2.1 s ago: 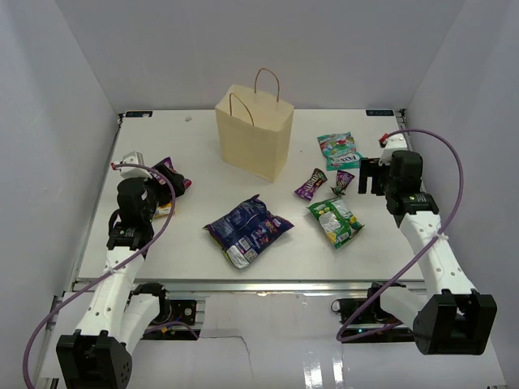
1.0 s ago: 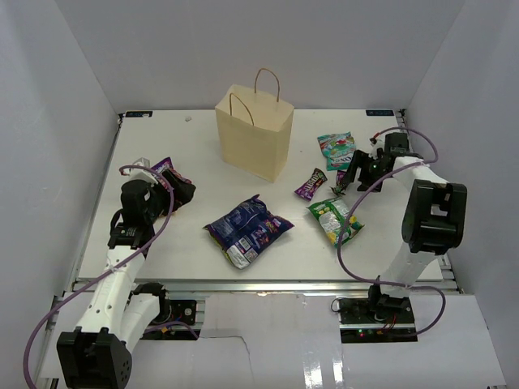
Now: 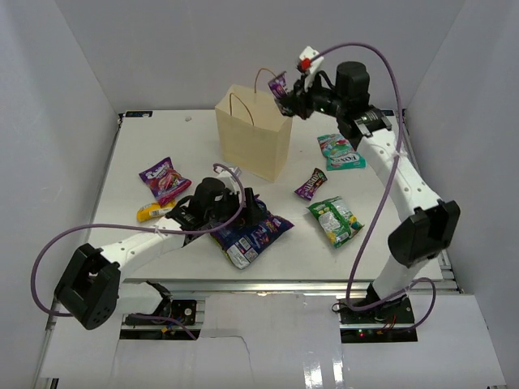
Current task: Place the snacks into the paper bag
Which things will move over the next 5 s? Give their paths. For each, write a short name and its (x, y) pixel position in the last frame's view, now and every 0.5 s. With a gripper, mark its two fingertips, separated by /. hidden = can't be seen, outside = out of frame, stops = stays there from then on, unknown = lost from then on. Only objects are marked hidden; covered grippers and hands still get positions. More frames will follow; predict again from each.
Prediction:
purple-brown M&M's packet: (311, 184) (311, 184) (311, 184) (310, 183) (299, 162) (258, 74) (272, 101) hidden hidden hidden hidden
green snack bag: (336, 221) (336, 221) (336, 221) (336, 221) (336, 221) (336, 221) (336, 221) (335, 221) (333, 221) (322, 186) (286, 93)
robot's left gripper: (246, 215)/(265, 216) (270, 207)/(289, 211) (304, 180)/(321, 186) (308, 181)/(319, 187) (310, 165)/(314, 167) (258, 68)/(262, 66) (265, 91)/(270, 89) (263, 85)/(285, 77) (203, 145)/(227, 142) (189, 212)/(209, 202) (195, 224)/(214, 212)
robot's right gripper: (282, 99)/(282, 99) (259, 105)/(273, 93) (342, 155)/(360, 142) (355, 186)/(371, 177) (354, 187)/(370, 177) (353, 190)/(368, 180) (351, 195)/(366, 186) (336, 210)/(355, 200) (333, 218)/(342, 213) (328, 179)/(329, 178) (274, 75)/(276, 74)

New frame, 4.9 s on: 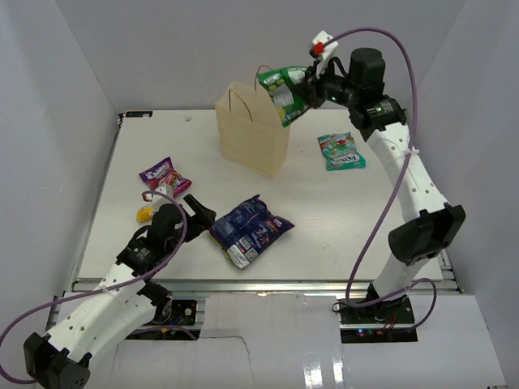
large dark blue chip bag: (247, 231) (247, 231) (247, 231) (247, 231) (248, 230) (262, 199) (245, 79) (247, 61) (252, 74) (254, 62) (257, 54)
robot's left gripper: (194, 224)/(214, 212) (195, 224)/(214, 212) (191, 224)/(211, 213) (181, 228)/(201, 214) (176, 231)/(196, 217) (175, 231)/(193, 216) (175, 231)/(193, 216) (176, 229)/(195, 215) (178, 227)/(197, 213) stops
robot's right gripper: (292, 87)/(293, 86) (254, 96)/(271, 81) (279, 191)/(274, 159) (250, 225)/(253, 201) (249, 223)/(250, 222) (257, 190)/(257, 190) (257, 69)/(257, 69) (254, 43)/(254, 43) (255, 62)/(255, 61) (259, 46)/(260, 46) (265, 37)/(265, 36)

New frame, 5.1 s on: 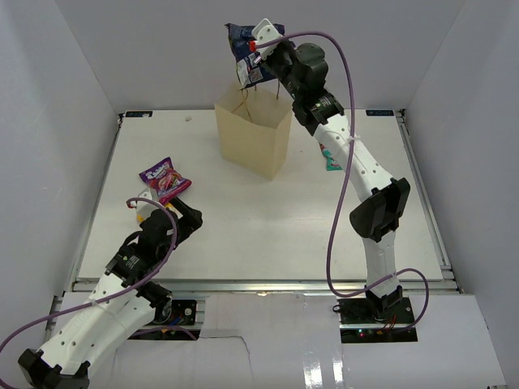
tan paper bag: (255, 130) (255, 130) (255, 130) (254, 132) (252, 134) (253, 135) (254, 137) (255, 138) (255, 138) (252, 141) (235, 162)
large dark blue chip bag: (257, 53) (260, 48) (266, 53) (260, 90) (253, 104) (261, 110) (267, 115) (271, 116) (269, 116) (267, 119) (259, 139)
robot's right gripper: (265, 36)/(265, 35) (268, 29)/(268, 29) (271, 34)/(272, 33) (260, 73)/(260, 73) (251, 90)/(251, 90) (255, 86)/(259, 75) (254, 81)/(259, 69) (238, 92)/(258, 67) (232, 108)/(250, 97) (233, 111)/(234, 111) (223, 112)/(223, 112)

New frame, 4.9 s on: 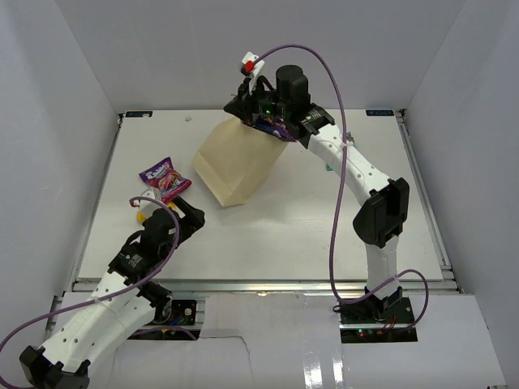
tan paper bag: (241, 158) (203, 185) (227, 178) (251, 169) (253, 164) (257, 169) (293, 192) (305, 200) stops
large dark blue chip bag: (263, 131) (237, 183) (259, 159) (271, 137) (263, 129) (263, 137) (295, 186) (307, 199) stops
purple and pink candy bag: (165, 181) (144, 182) stops
small yellow snack packet: (156, 211) (144, 216) (144, 216) hidden hidden (144, 216) (144, 216) (144, 216) (144, 216) (144, 216) hidden
robot's left gripper: (182, 225)/(202, 212) (183, 225)/(202, 212) (177, 219)/(199, 204) (205, 187)/(217, 176) (220, 209)/(226, 203) (232, 211)/(238, 205) (240, 199)/(246, 192) (242, 201)/(248, 195) (244, 199)/(250, 192) (242, 194)/(250, 186) (233, 162)/(245, 159)
robot's right gripper: (223, 108)/(224, 107) (222, 148)/(222, 148) (231, 123)/(232, 122) (243, 107)/(243, 107) (243, 106)/(243, 105) (231, 166)/(232, 166) (241, 198)/(241, 198) (241, 184)/(244, 171) (274, 201)/(273, 169) (296, 180)/(303, 146) (310, 163)/(314, 142)

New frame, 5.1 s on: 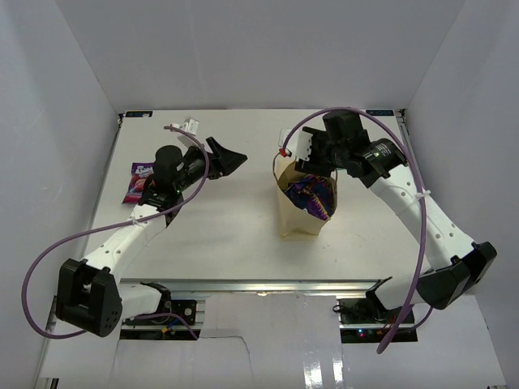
tan paper bag: (305, 200) (305, 200) (305, 200) (305, 200) (306, 199) (305, 196) (296, 185) (276, 166) (269, 157) stops
large dark blue chip bag: (309, 197) (309, 197) (309, 197) (310, 196) (310, 194) (309, 190) (300, 181) (279, 164) (270, 154) stops
robot's left gripper: (233, 159)/(246, 157) (265, 157)/(281, 161) (272, 163)/(288, 167) (281, 164)/(293, 168) (283, 165)/(287, 167) (271, 168)/(272, 168) (266, 167)/(268, 167) (241, 145)/(243, 145) (233, 129)/(245, 124) (212, 124)/(232, 120) (179, 194)/(199, 180)
robot's right gripper: (310, 164)/(314, 144) (314, 172)/(317, 153) (315, 172)/(319, 157) (316, 171)/(320, 158) (319, 170)/(320, 165) (330, 156)/(330, 155) (323, 152)/(323, 151) (294, 127)/(294, 127) (262, 122)/(275, 102) (317, 87)/(340, 62) (342, 142)/(365, 140)

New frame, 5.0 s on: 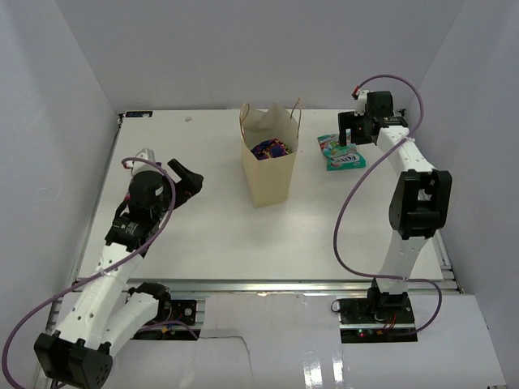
teal Fox's candy bag: (341, 152) (341, 152) (346, 145) (344, 71) (273, 100) (269, 129) (266, 142) (264, 147) stops
purple and pink candy bag: (144, 182) (144, 182) (144, 182) (144, 182) (144, 182) (144, 182) (143, 182) (140, 176) (165, 132) (246, 97) (277, 112)
robot's left gripper: (180, 189)/(200, 176) (174, 212)/(193, 195) (171, 208)/(191, 192) (167, 207)/(188, 192) (165, 207)/(186, 192) (164, 209)/(186, 192) (142, 179)/(165, 169) (142, 184)/(146, 183) (164, 125)/(165, 125) (248, 107)/(249, 107) (276, 118)/(277, 118)
robot's right gripper: (340, 142)/(363, 139) (339, 151)/(360, 149) (350, 159)/(352, 159) (351, 68)/(355, 65) (289, 115)/(292, 112) (273, 142)/(284, 117) (295, 134)/(309, 104) (323, 145)/(341, 119) (332, 142)/(353, 118) (339, 144)/(361, 121) (340, 145)/(363, 123)

